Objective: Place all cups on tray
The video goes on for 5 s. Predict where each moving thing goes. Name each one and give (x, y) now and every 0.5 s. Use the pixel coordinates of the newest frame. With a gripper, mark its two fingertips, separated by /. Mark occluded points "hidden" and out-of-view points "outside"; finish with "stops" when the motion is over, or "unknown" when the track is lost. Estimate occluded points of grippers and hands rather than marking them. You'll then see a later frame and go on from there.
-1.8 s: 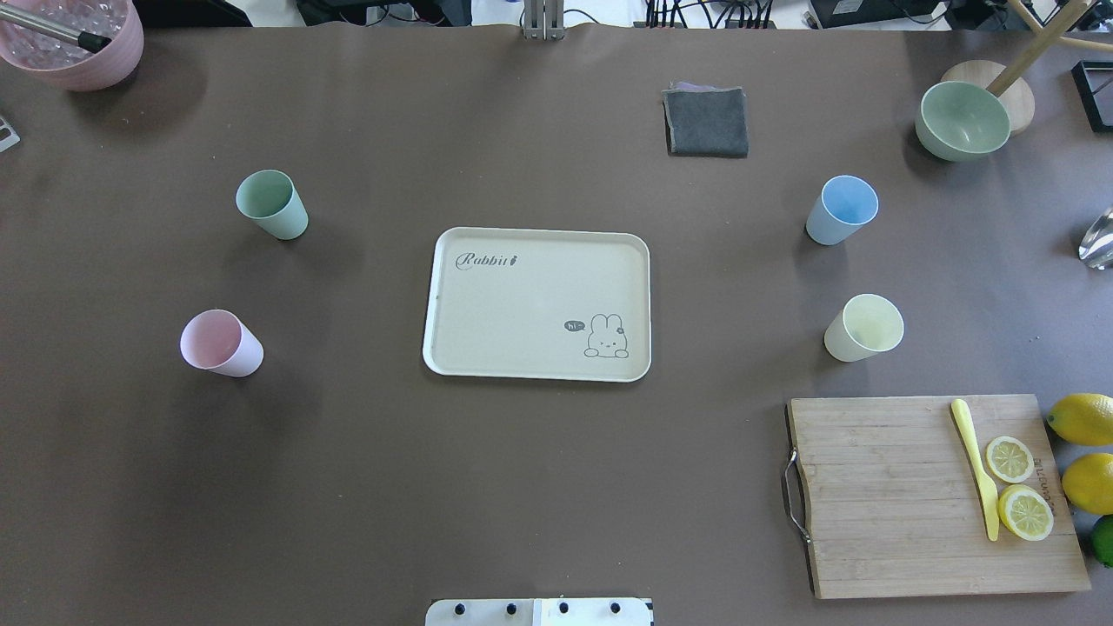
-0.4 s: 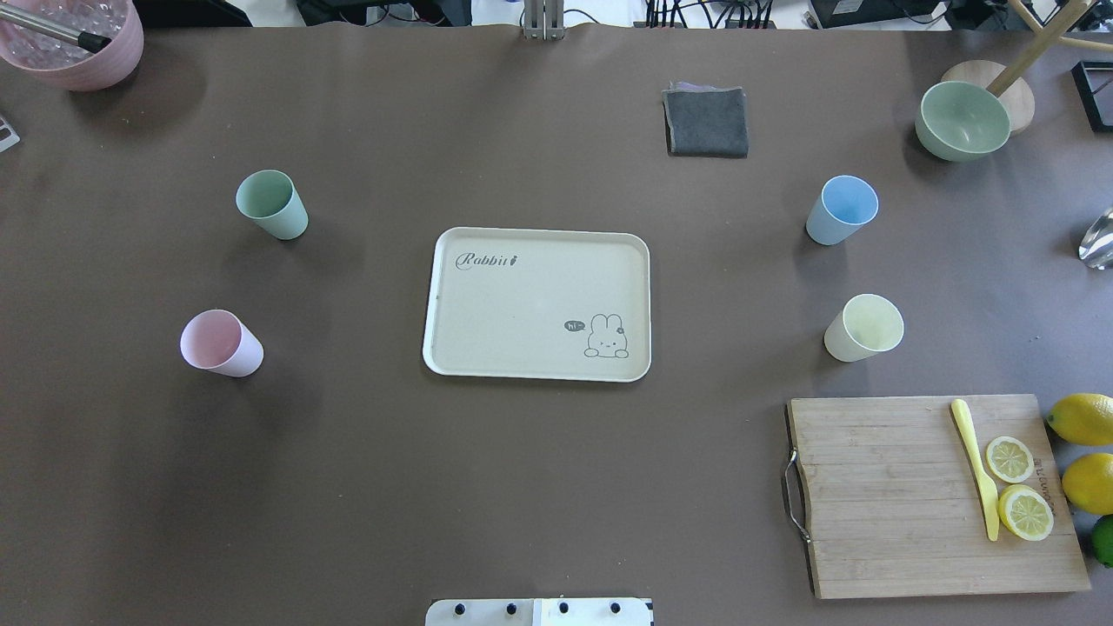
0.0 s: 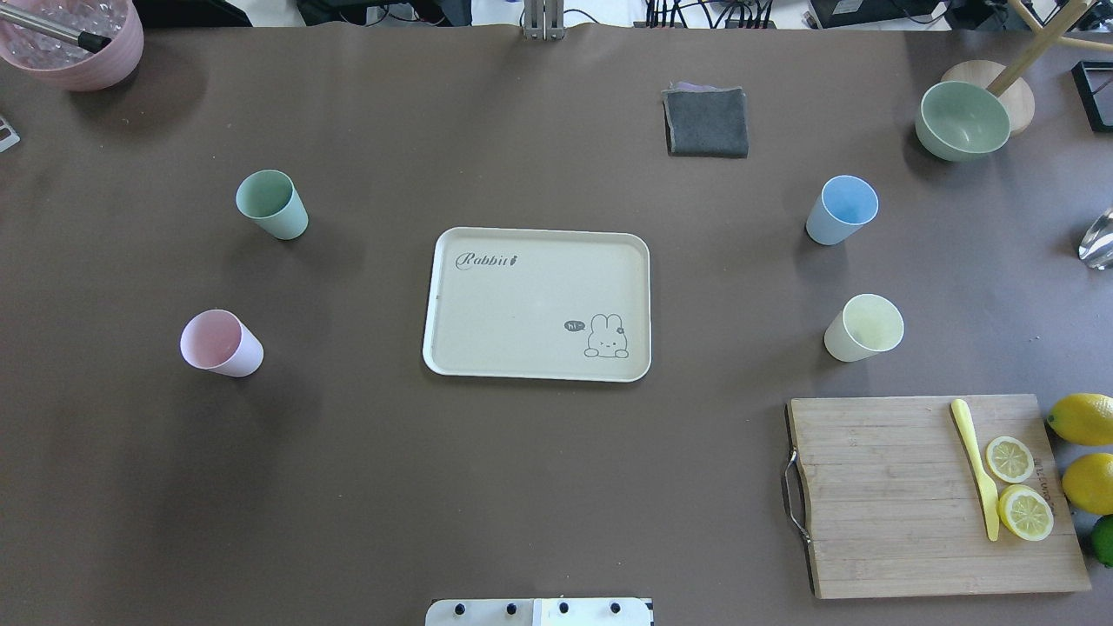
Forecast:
pale yellow cup: (864, 327) (864, 327) (864, 327) (864, 327) (861, 327) (769, 326) (665, 335) (618, 341) stops
pink cup: (221, 343) (221, 343) (221, 343) (221, 343) (221, 343) (221, 343) (229, 345) (289, 323) (374, 304) (445, 310) (455, 319)
robot's left gripper: outside outside outside/(23, 246) (42, 265)/(110, 267) (82, 279)/(149, 280) (132, 322)/(193, 326) (176, 344)/(205, 346) (244, 331)/(246, 331) (359, 294)/(360, 294) (416, 311)/(417, 311) (425, 326)/(446, 323)
robot's right gripper: outside (1012, 233)/(1076, 221) (919, 288)/(981, 275) (876, 329)/(923, 317) (877, 330)/(893, 325) (793, 322)/(795, 321) (671, 334)/(672, 334) (639, 346)/(642, 346) (653, 279)/(689, 281) (771, 218)/(832, 217) (833, 202)/(891, 194)

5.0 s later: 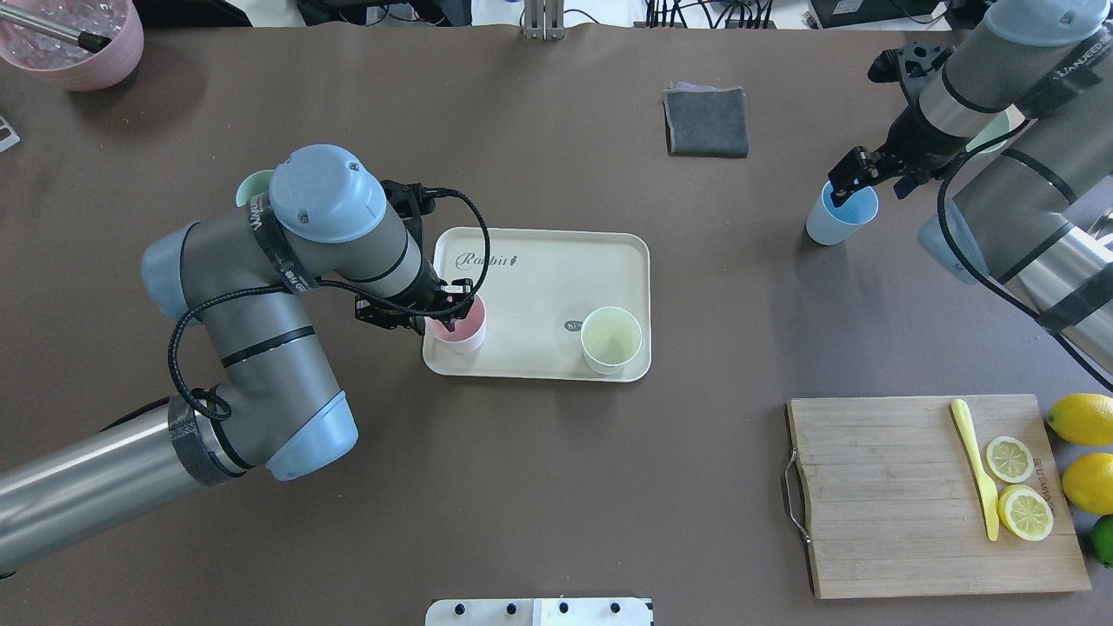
blue cup: (842, 209) (838, 209) (809, 211) (689, 235) (639, 259) (604, 278) stops
green cup: (271, 203) (271, 203) hidden (271, 203) (271, 203) (275, 200) (329, 194) (428, 214) (469, 245) stops
robot's left gripper: (424, 326)/(447, 323) (400, 322)/(466, 314) (293, 239)/(360, 239) (187, 197)/(254, 207) (203, 187)/(262, 196) (237, 193)/(255, 196) (293, 178)/(296, 179) (411, 213)/(414, 213) (431, 234)/(460, 231) (310, 183)/(377, 181) (90, 135)/(160, 154)
robot's right gripper: (835, 202)/(894, 194) (851, 210)/(905, 201) (827, 211)/(831, 211) (712, 234)/(714, 234) (639, 270)/(641, 270) (623, 280)/(628, 280) (633, 243)/(679, 247) (682, 226)/(748, 229) (712, 220)/(779, 223) (778, 209)/(845, 210) (905, 202)/(971, 193)

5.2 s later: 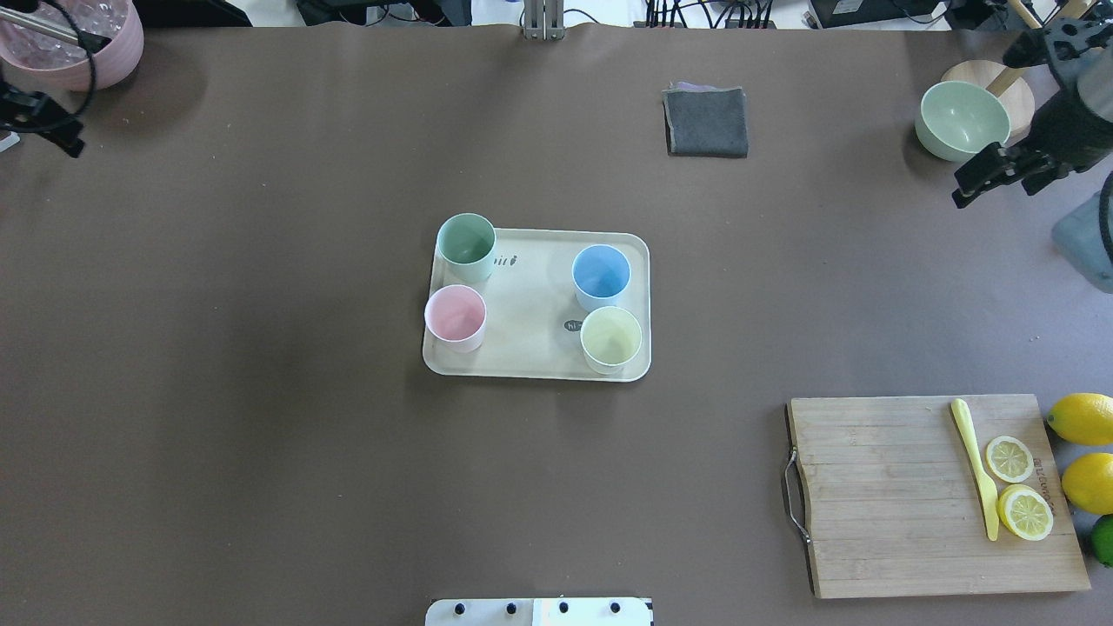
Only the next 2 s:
robot's left gripper: (2, 126)/(74, 150) outside outside outside outside
robot's right gripper: (957, 202)/(1022, 189) (1065, 219)/outside (1111, 223)/outside outside outside

